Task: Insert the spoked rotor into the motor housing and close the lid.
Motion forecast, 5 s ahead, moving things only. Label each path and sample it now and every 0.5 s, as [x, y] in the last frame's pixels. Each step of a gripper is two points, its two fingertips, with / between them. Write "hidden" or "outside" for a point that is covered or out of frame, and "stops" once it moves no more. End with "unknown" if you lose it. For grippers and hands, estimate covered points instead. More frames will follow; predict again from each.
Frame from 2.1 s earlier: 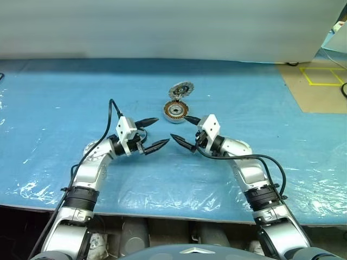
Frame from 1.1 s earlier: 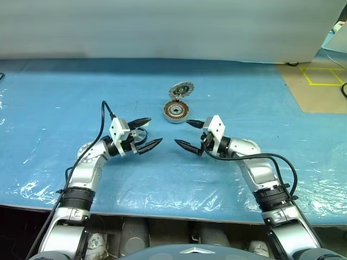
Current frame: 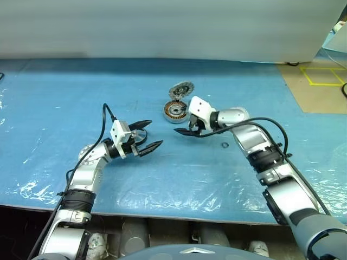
motor housing with copper coils: [176, 112] [176, 111] [179, 116] [179, 138] [178, 142] stops
round silver motor lid: [181, 90] [183, 90] [189, 98] [188, 118] [187, 121] stops
small dark ring washer: [225, 145] [225, 145] [225, 145] [225, 145] hidden [225, 145] [225, 145] [224, 144] [212, 140] [196, 136] [178, 140]
left gripper: [152, 121]/[163, 141] [151, 123]/[163, 142] [151, 122]/[162, 141] [151, 122]/[162, 141] [151, 122]/[163, 141] [158, 126]/[168, 146] [160, 126]/[170, 147] [159, 128]/[169, 148] [158, 129]/[167, 150] [156, 131]/[165, 152] [156, 133]/[165, 153]
right gripper: [181, 108]/[173, 129] [181, 110]/[176, 124] [181, 116]/[178, 125] [185, 136]/[181, 147] [185, 135]/[184, 144] [216, 138]/[212, 144] [229, 145]/[224, 150] [226, 142]/[222, 147] [213, 138]/[210, 143] [197, 133]/[194, 139] [180, 135]/[178, 141]

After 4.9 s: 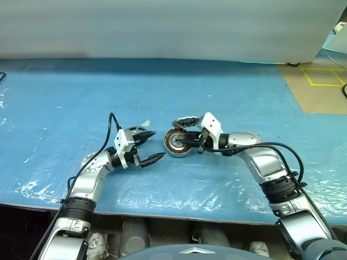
left gripper: [156, 133]/[165, 153] [156, 132]/[165, 153] [157, 132]/[166, 152] [157, 132]/[166, 152] [157, 132]/[166, 152] [157, 132]/[167, 152] [158, 132]/[167, 152] [159, 132]/[167, 153] [159, 132]/[168, 153] [158, 132]/[166, 153] [138, 112]/[148, 129]
right gripper: [180, 135]/[178, 140] [178, 138]/[177, 143] [177, 137]/[176, 143] [178, 137]/[176, 143] [178, 137]/[177, 143] [178, 137]/[177, 142] [175, 136]/[175, 141] [173, 136]/[174, 139] [176, 135]/[176, 138] [176, 138]/[175, 140] [186, 138]/[186, 140]

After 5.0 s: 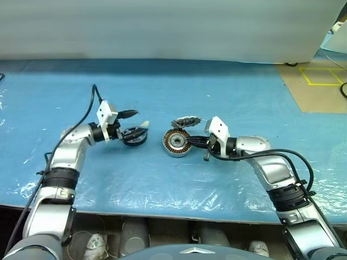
spoked rotor: [134, 136] [134, 136] [135, 136] [135, 136] [135, 138] [139, 137] [153, 135] [171, 139] [172, 142] [178, 136] [176, 138]
left gripper: [138, 112]/[148, 129] [134, 120]/[139, 131] [133, 126]/[136, 134] [136, 128]/[138, 136] [134, 129]/[137, 141] [138, 130]/[141, 140] [153, 131]/[154, 136] [170, 136]/[170, 141] [171, 140]/[172, 144] [178, 133]/[178, 138] [177, 135]/[177, 139]
right gripper: [186, 138]/[186, 140] [185, 140]/[185, 142] [184, 141]/[184, 144] [184, 140]/[184, 142] [185, 139]/[185, 141] [188, 138]/[188, 140] [199, 134]/[199, 136] [209, 135]/[209, 137] [207, 137]/[207, 139] stops

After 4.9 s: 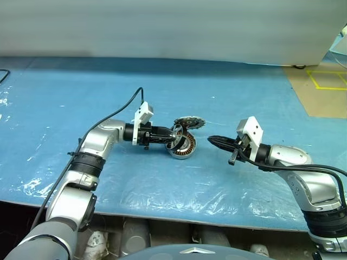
spoked rotor: [176, 138] [177, 138] [177, 139] [183, 142] [184, 142] [184, 142] [183, 142] [182, 142] [181, 140] stops
left gripper: [176, 135]/[176, 139] [178, 135]/[178, 139] [178, 135]/[178, 140] [177, 135]/[177, 139] [169, 132]/[169, 135] [162, 132]/[162, 134] [161, 133]/[161, 135] stops
right gripper: [208, 138]/[208, 140] [208, 138]/[208, 140] [208, 138]/[208, 140] [208, 138]/[208, 140] [198, 135]/[197, 137] [186, 134]/[184, 139] [186, 132]/[181, 144] [182, 136]/[181, 142] [180, 133]/[179, 139] stops

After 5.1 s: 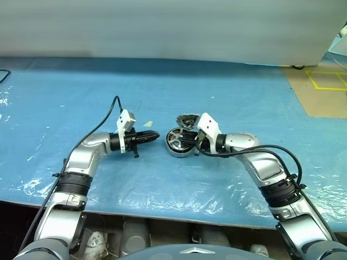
round silver motor lid: [190, 121] [193, 126] [193, 126] [194, 127] [192, 126] [195, 127] [193, 130] [192, 144] [191, 145] [191, 145] [188, 144]
left gripper: [159, 134]/[159, 136] [175, 131]/[175, 134] [180, 138]/[180, 140] [181, 140]/[181, 142] [169, 138]/[169, 140] [178, 108]/[178, 110] [202, 120]/[202, 122] [192, 143]/[191, 146] [177, 136]/[177, 138] [163, 133]/[163, 135] [162, 132]/[162, 135]
right gripper: [180, 134]/[178, 139] [182, 139]/[179, 144] [182, 139]/[180, 144] [184, 131]/[179, 142] [198, 135]/[192, 148] [205, 141]/[201, 147] [206, 147]/[206, 149] [208, 145]/[206, 148] [201, 132]/[194, 142] [189, 130]/[179, 147] [188, 133]/[179, 149]

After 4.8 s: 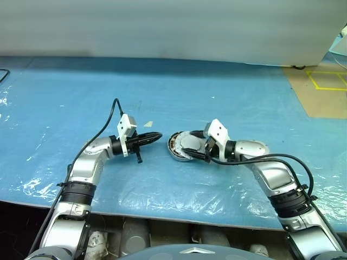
motor housing with copper coils: [183, 147] [178, 147] [178, 145] [176, 142] [175, 142] [173, 140] [173, 140] [172, 140] [173, 140] stops
round silver motor lid: [190, 145] [184, 144] [182, 142] [177, 140] [176, 139] [174, 138] [173, 138] stops
spoked rotor: [183, 145] [178, 145] [178, 143] [176, 141] [175, 141] hidden hidden hidden hidden hidden hidden
left gripper: [162, 134]/[162, 136] [162, 131]/[162, 133] [158, 136]/[158, 139] [151, 144]/[151, 146] [151, 145]/[151, 147] [154, 142]/[154, 144] [155, 140]/[155, 142] stops
right gripper: [190, 133]/[182, 149] [184, 133]/[176, 147] [182, 131]/[173, 145] [179, 129]/[169, 140] [179, 128]/[167, 138] [177, 127]/[165, 136] [176, 127]/[164, 135] [175, 127]/[163, 136] [175, 127]/[163, 134] [176, 126]/[164, 134] [177, 127]/[165, 131]

